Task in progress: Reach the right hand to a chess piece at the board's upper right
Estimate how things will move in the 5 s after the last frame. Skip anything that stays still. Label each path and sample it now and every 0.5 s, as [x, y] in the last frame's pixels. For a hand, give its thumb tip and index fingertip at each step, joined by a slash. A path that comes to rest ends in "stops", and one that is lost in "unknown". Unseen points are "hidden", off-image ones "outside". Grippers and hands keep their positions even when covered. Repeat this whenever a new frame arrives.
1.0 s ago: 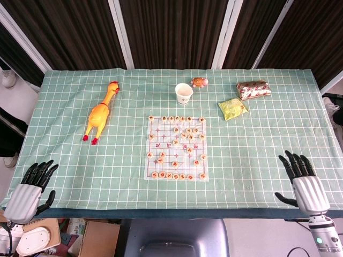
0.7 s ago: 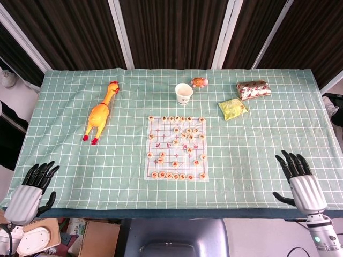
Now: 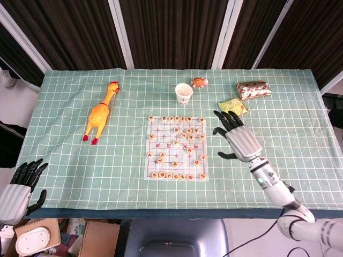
round wooden Chinese chess piece: [184, 135] [184, 135] [184, 135] [184, 135] [184, 135] [184, 135] [188, 131] [196, 124] [193, 125] stops
right robot hand: [218, 153]/[213, 133] [190, 137]/[188, 127] [184, 139]/[182, 130] [184, 140]/[182, 131] [184, 139]/[183, 131] [184, 139]/[183, 132] [189, 134]/[188, 128] [196, 127]/[196, 120] [193, 128]/[193, 121] stops

